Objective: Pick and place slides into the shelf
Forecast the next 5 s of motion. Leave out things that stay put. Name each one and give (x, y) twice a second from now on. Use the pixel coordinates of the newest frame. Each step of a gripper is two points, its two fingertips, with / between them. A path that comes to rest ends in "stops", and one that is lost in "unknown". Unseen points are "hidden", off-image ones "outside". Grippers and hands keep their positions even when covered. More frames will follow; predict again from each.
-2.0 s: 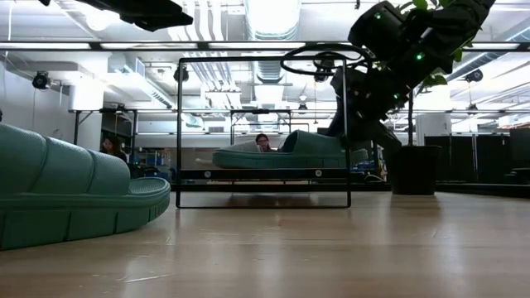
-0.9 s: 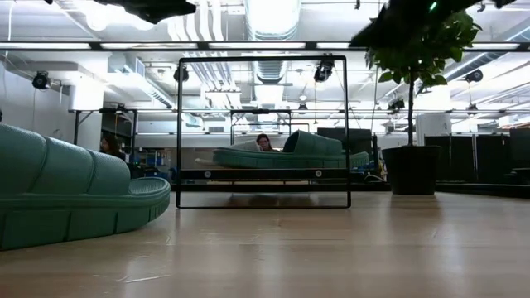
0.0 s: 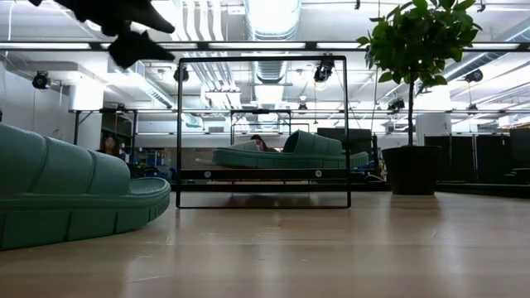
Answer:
green slide sandal: (68, 190) (68, 190) (68, 190) (68, 190) (68, 190) (68, 190) (68, 190) (70, 189) (86, 174) (120, 106) (155, 38)
robot's left gripper: (174, 52)/(173, 28) (149, 54)/(160, 12) (98, 43)/outside outside outside (63, 52)/outside (31, 71)/outside (51, 104)/outside (86, 115)/(57, 136) (86, 127)/(85, 128) outside
robot's right gripper: outside outside outside (368, 12)/(370, 9) (368, 12)/(369, 9) (368, 14)/(370, 11) (368, 15)/(370, 12) (369, 18)/(370, 15) (369, 19)/(371, 16) (370, 22)/(371, 19) outside

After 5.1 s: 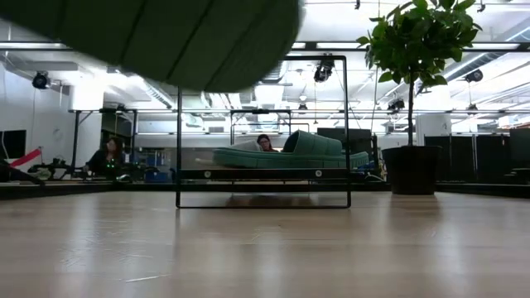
green slide sandal: (161, 25) hidden hidden (335, 3) (349, 2) (354, 5) (325, 6) (275, 6) (283, 14) (305, 24) (321, 41)
robot's right gripper: outside outside outside outside outside outside outside outside outside outside (364, 31)/(363, 30)

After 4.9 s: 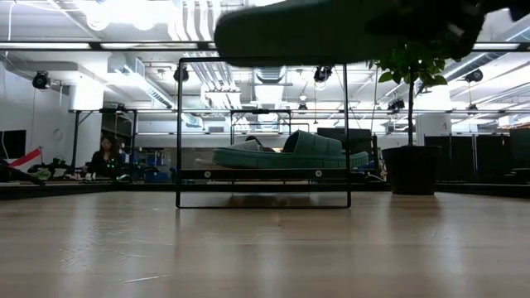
green slide sandal: (323, 31) (312, 81) (304, 121) (307, 126) (308, 126) (309, 127) stops
robot's right gripper: (365, 24)/(364, 23) (362, 72)/(360, 71) (366, 106)/(364, 105) (370, 118)/(365, 115) (369, 118)/(361, 116) (376, 112)/(357, 110) (376, 77)/(357, 87) (387, 85)/(370, 93) (389, 101)/(387, 101) (382, 87)/(376, 88) (364, 96)/(353, 94)

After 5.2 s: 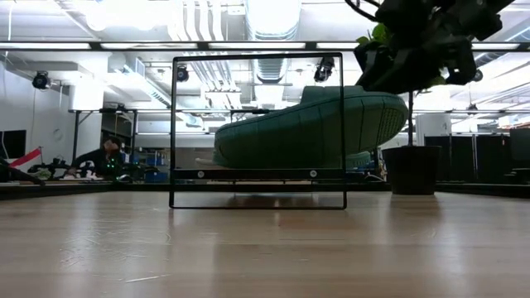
green slide sandal: (312, 130) (312, 130) (308, 128) (299, 116) (292, 126) (289, 141) stops
robot's right gripper: (364, 99)/(352, 96) (349, 111)/(340, 108) (336, 99)/(336, 98) (330, 86)/(330, 86) (323, 101)/(323, 100) (320, 119)/(318, 118) (336, 121)/(323, 113) (350, 96)/(340, 95) (373, 115)/(366, 115) (403, 92)/(378, 85) (395, 115)/(375, 99)

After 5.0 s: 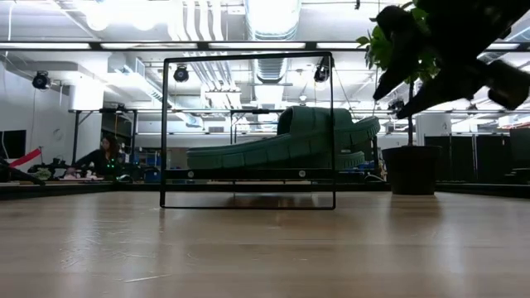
robot's right gripper: (395, 115)/(375, 99) (385, 121)/(368, 103) (376, 130)/(361, 114) (366, 124)/(362, 119) (376, 121)/(375, 121) (387, 130)/(374, 120) (374, 97)/(353, 85) (357, 67)/(343, 64) (365, 7)/(360, 13) (386, 5)/(381, 10) (389, 21)/(386, 23)

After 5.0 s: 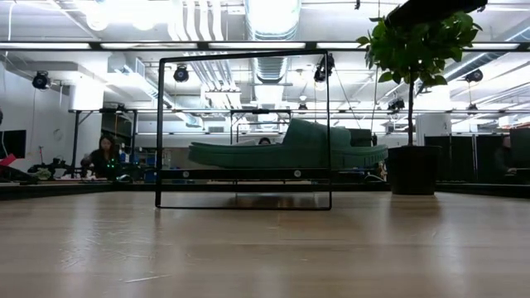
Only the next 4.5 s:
robot's left gripper: outside outside (139, 47)/(134, 43) (138, 82)/(133, 79) (138, 88)/(132, 84) (140, 91)/(135, 88) (141, 89)/(136, 86) (141, 89)/(136, 86) (138, 93)/(133, 91) (132, 87)/(132, 86)
robot's right gripper: (389, 21)/(386, 23) (390, 26)/(387, 28) (391, 30)/(388, 32) (390, 39)/(388, 41) (393, 37)/(391, 38) (430, 32)/(426, 34) (386, 52)/(386, 52) (415, 62)/(415, 62) (414, 86)/(414, 86) (413, 93)/(413, 93)

